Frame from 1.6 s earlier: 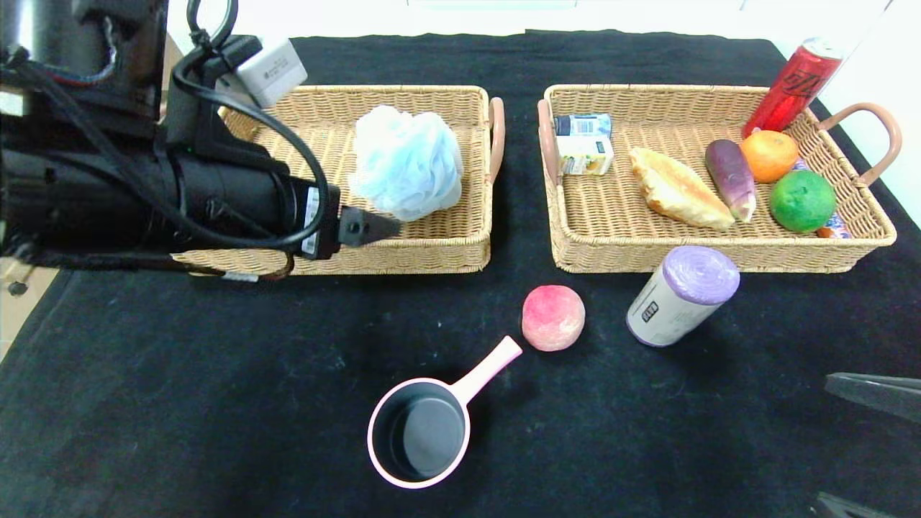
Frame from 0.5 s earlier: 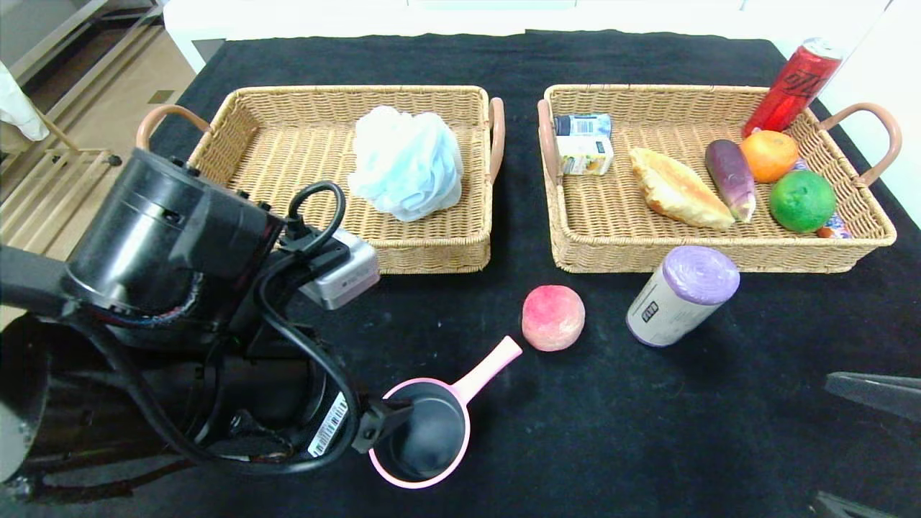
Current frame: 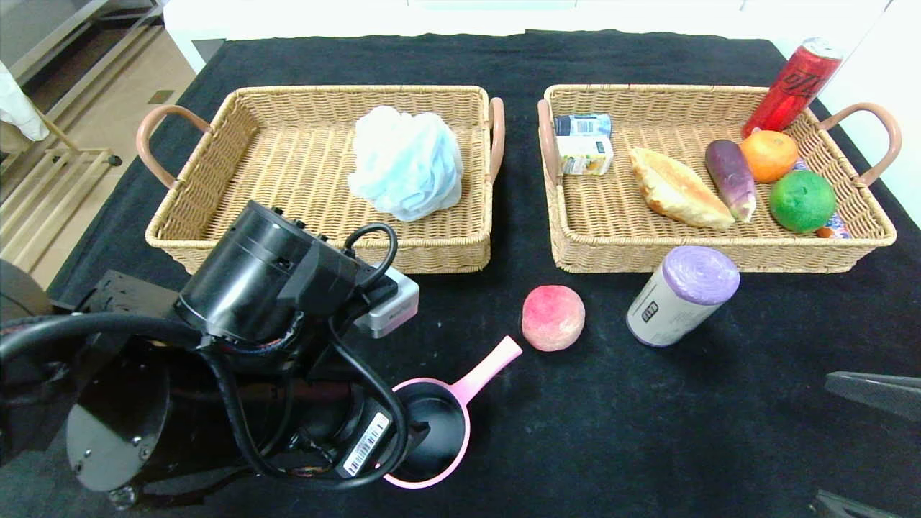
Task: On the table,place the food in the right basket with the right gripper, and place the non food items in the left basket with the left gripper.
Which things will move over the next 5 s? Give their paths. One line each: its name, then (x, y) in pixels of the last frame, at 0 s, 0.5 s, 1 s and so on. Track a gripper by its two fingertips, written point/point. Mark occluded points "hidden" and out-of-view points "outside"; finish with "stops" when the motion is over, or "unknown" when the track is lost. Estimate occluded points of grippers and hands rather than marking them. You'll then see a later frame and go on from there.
pink saucepan: (430, 420) (429, 423) (428, 425) (425, 418) (395, 364) (336, 266) (297, 181) (291, 138) (301, 138) (306, 161) (308, 168)
left gripper: (429, 429)/(360, 380) (413, 428)/(368, 395) (398, 426)/(377, 410) (387, 418)/(376, 408) (354, 362)/(342, 352) (297, 264)/(286, 253) (267, 184)/(256, 173) (270, 147)/(260, 136) (285, 151)/(273, 139) (309, 157)/(276, 136) (308, 159)/(260, 128)

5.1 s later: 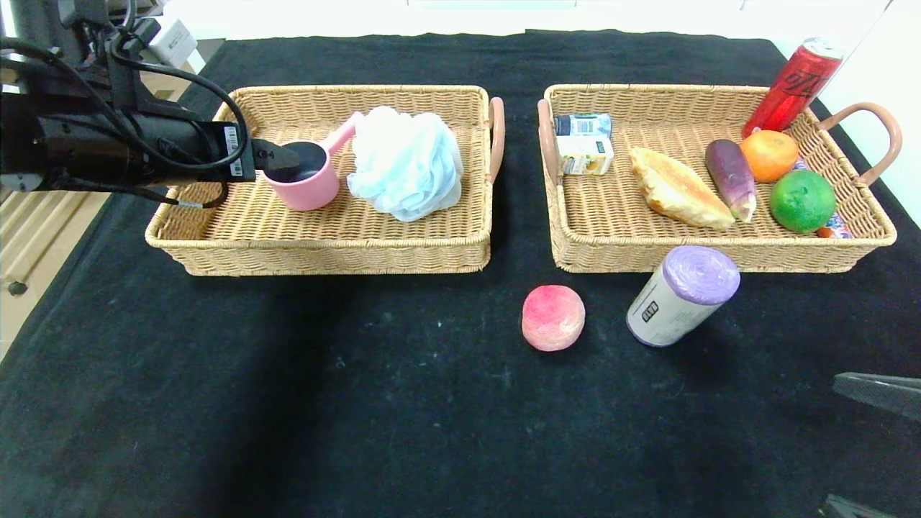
left gripper: (299, 158)/(250, 127) (320, 205)/(258, 172) (368, 266)/(291, 235) (419, 331)/(339, 286) (436, 372)/(360, 317) (437, 385)/(362, 326) stops
right gripper: (826, 499)/(833, 380) (825, 500)/(832, 381) (818, 491)/(831, 378) (799, 460)/(824, 364) (773, 429)/(814, 353) (743, 396)/(799, 342) (703, 375)/(771, 333) (672, 349)/(752, 317) (653, 325)/(740, 305) (636, 318)/(721, 302) (632, 311)/(715, 294)

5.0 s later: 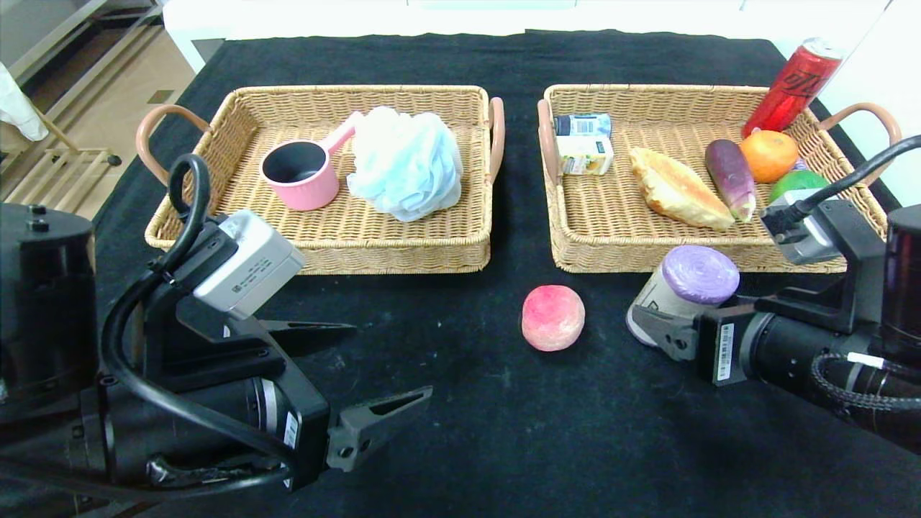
right gripper: (632, 311)/(715, 294) (647, 305)/(709, 292) (660, 301)/(703, 292) (668, 305)/(704, 297) (688, 315)/(716, 309) (688, 325)/(742, 313) (681, 307)/(757, 288) (660, 265)/(738, 243) (633, 258)/(714, 237) (630, 273)/(709, 251) (640, 275)/(708, 255)

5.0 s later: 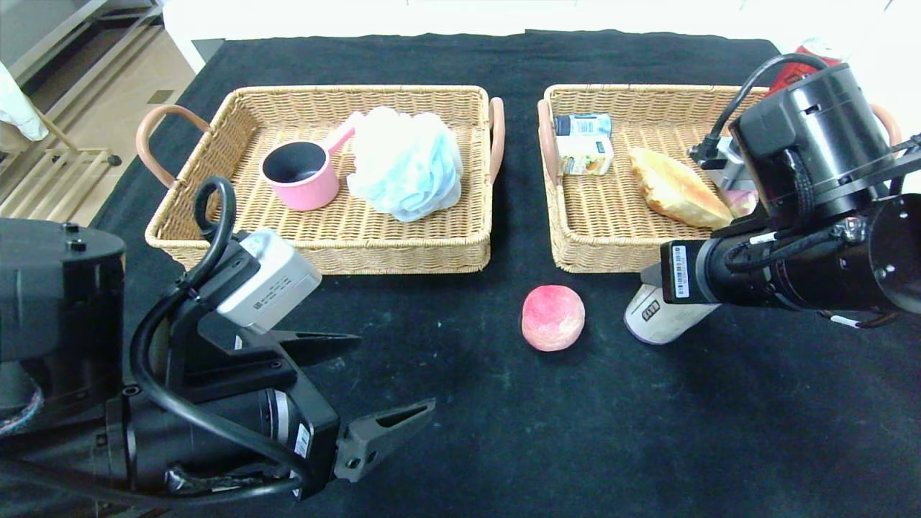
purple roll with grey label: (679, 292) (670, 270) (661, 248) (580, 248) (470, 271) (428, 306) (416, 313) (409, 317) hidden hidden (407, 318)
left gripper: (436, 403)/(361, 338) (409, 369)/(301, 312) (382, 336)/(240, 285) (336, 294)/(209, 249) (287, 256)/(193, 212) (266, 247)/(171, 199) (264, 249)/(169, 200) (267, 252)/(172, 203) (268, 254)/(173, 204) (268, 255)/(173, 205) (272, 260)/(178, 210)
right gripper: (640, 275)/(708, 255) (630, 249)/(702, 230) (620, 223)/(696, 204) (540, 224)/(618, 202) (432, 248)/(509, 225) (384, 281)/(461, 264) (372, 297)/(445, 276) (373, 307)/(440, 284) (369, 317)/(444, 286) (363, 329)/(451, 290) (397, 337)/(491, 294)

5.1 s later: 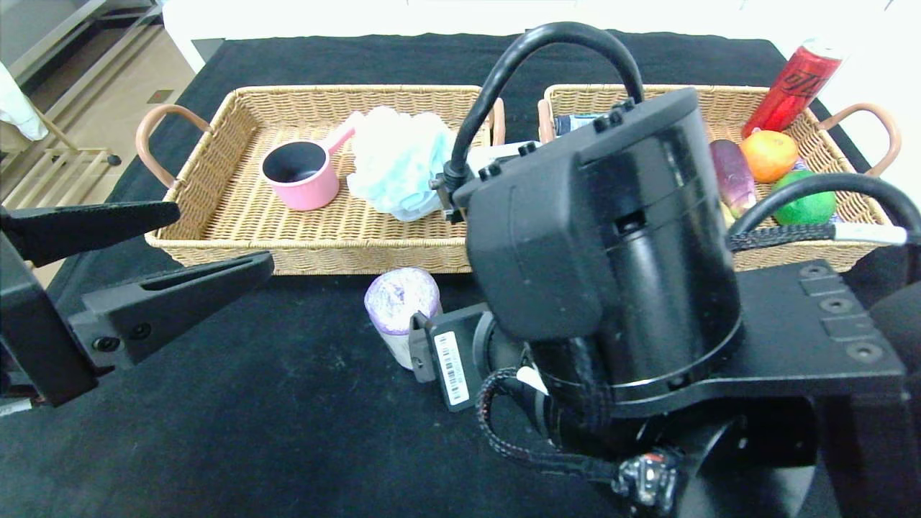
pink peach: hidden hidden hidden hidden hidden hidden hidden (626, 253) (687, 202) (719, 156) (719, 156)
left gripper: (273, 262)/(180, 211) (291, 277)/(200, 226) (296, 283)/(204, 230) (299, 286)/(206, 233) (296, 285)/(204, 232) (296, 287)/(204, 232) (304, 295)/(214, 239) stops
right gripper: (410, 337)/(504, 295) (487, 310)/(577, 280) (502, 305)/(587, 279) (501, 314)/(589, 290) (508, 322)/(589, 299) (520, 327)/(581, 307) (512, 331)/(577, 308) (570, 271)/(642, 252) (640, 206)/(716, 190) (674, 160)/(747, 147) (675, 163)/(746, 149)

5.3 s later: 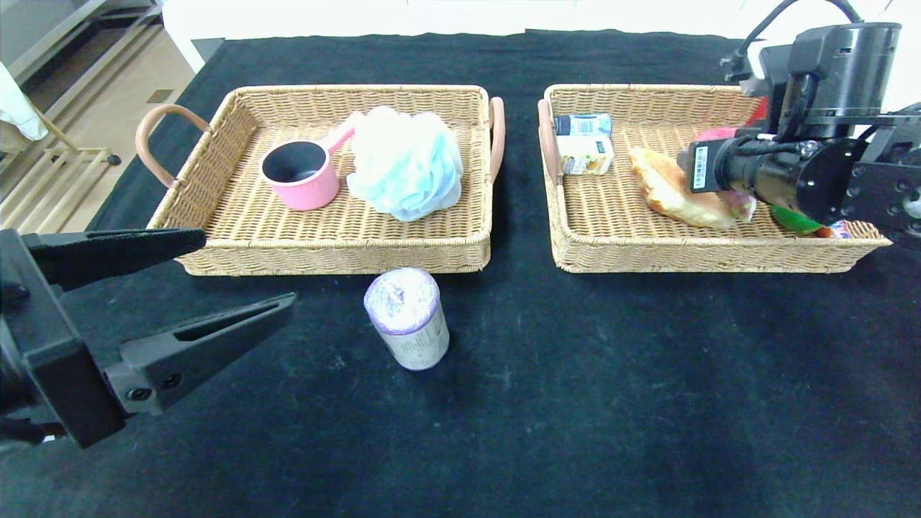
purple eggplant: (731, 178) (732, 185) (740, 192) (748, 189) stops
left gripper: (296, 298)/(206, 237) (296, 295)/(206, 235) (295, 296)/(204, 235) (295, 298)/(203, 236) (307, 317)/(219, 251) (318, 329)/(232, 264) (343, 329)/(257, 269) (391, 320)/(305, 265) (439, 311)/(353, 262) (460, 320)/(377, 265) (456, 327)/(380, 273)
right gripper: (676, 164)/(745, 150) (673, 168)/(746, 154) (668, 167)/(752, 151) (666, 173)/(749, 155) (648, 230)/(731, 206) (656, 301)/(730, 263) (678, 348)/(742, 297) (694, 343)/(757, 293) (709, 338)/(773, 288) (719, 334)/(783, 282) (719, 337)/(783, 283)

